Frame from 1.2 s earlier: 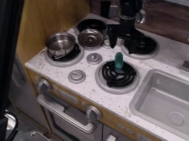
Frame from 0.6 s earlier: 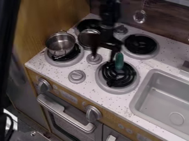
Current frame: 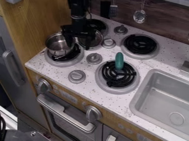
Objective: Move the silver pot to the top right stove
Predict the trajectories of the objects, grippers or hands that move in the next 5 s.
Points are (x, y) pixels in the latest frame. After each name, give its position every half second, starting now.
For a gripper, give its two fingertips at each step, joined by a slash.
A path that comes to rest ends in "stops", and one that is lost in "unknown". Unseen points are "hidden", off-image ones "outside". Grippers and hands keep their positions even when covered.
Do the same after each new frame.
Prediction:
silver pot: (60, 44) (60, 45) (62, 46) (63, 48) (74, 49) (93, 46) (106, 40) (117, 37) (130, 42) (136, 41) (140, 40)
green-handled toy utensil: (119, 63) (119, 63) (119, 63) (119, 63) (119, 63) (119, 63) (119, 63) (119, 63) (122, 61) (122, 59) (123, 58)
black robot gripper: (70, 47)/(87, 50) (65, 44)/(80, 46) (68, 47)/(79, 48) (72, 49)/(78, 50) (83, 51)/(86, 52) (102, 50)/(104, 51) (115, 46)/(118, 47) (125, 44)/(128, 46) (138, 51)/(141, 52) (142, 48)/(153, 54) (145, 47)/(160, 55)

